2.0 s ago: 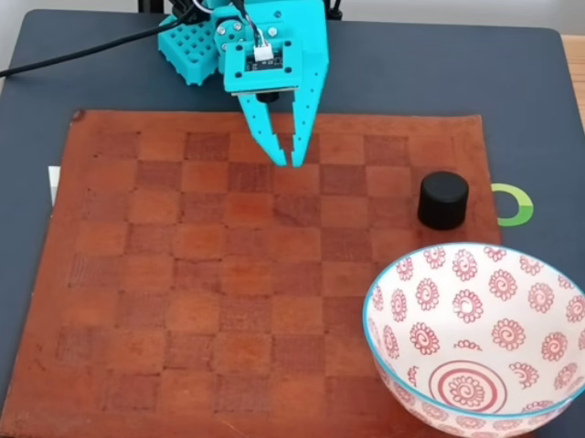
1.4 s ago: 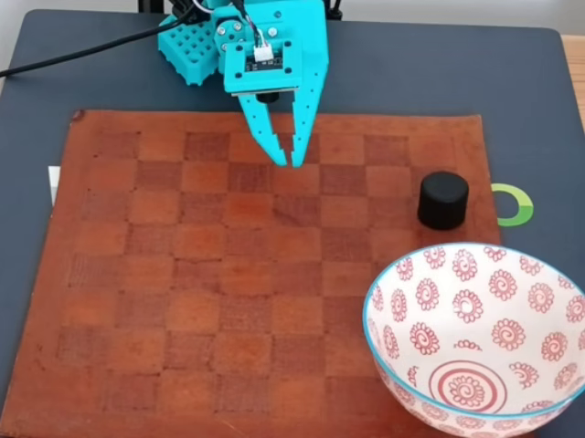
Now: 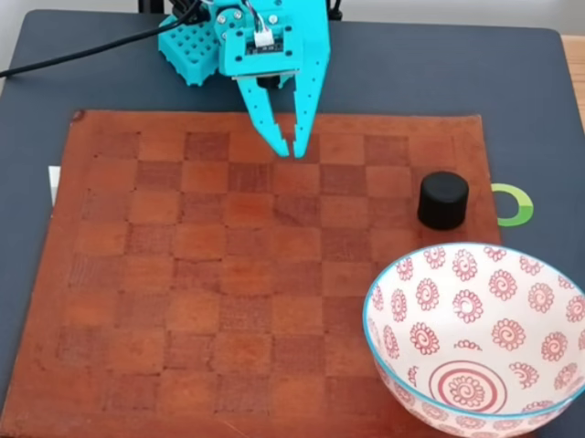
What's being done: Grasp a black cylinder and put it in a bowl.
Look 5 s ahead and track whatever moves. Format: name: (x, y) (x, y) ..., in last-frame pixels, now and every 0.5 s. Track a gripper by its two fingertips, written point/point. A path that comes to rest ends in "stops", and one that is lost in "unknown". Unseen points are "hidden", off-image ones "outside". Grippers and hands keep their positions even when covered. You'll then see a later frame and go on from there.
black cylinder: (443, 200) (443, 200) (443, 200) (443, 200) (443, 200) (443, 200) (443, 200) (443, 200) (442, 188) (440, 168) (465, 115)
turquoise gripper: (284, 154)/(299, 156) (285, 120)/(301, 122) (282, 93)/(298, 95) (330, 110)/(356, 108) (377, 127)/(414, 120) (424, 143)/(473, 133) (416, 172)/(475, 162) (407, 200)/(477, 191) (408, 199)/(474, 191) (415, 179)/(467, 171) (438, 128)/(492, 115)

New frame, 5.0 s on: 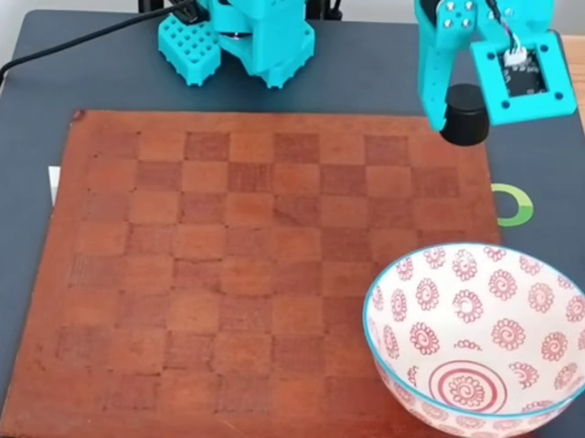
black cylinder: (465, 115) (457, 148) (459, 252) (461, 313) (481, 367) (483, 379) stops
turquoise gripper: (438, 128)/(492, 115) (429, 164)/(489, 149) (431, 271)/(492, 251) (432, 331)/(493, 311) (459, 301)/(494, 291) (438, 224)/(461, 220) (396, 143)/(412, 144) (319, 98)/(335, 100) (288, 97)/(303, 99) (283, 122)/(298, 123) (273, 136)/(288, 137)

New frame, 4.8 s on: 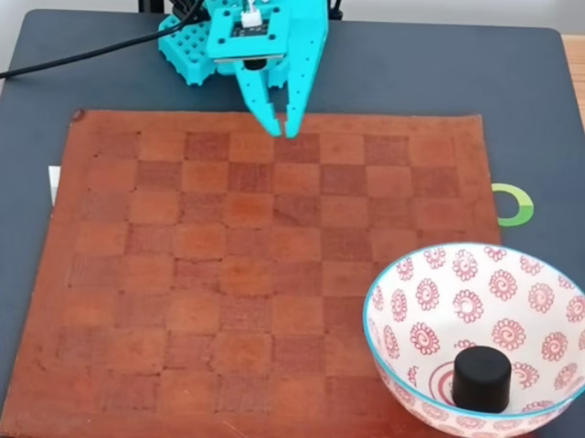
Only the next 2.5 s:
turquoise gripper: (276, 134)/(291, 136) (270, 139)/(284, 140) (269, 155)/(284, 156) (267, 167)/(281, 169) stops

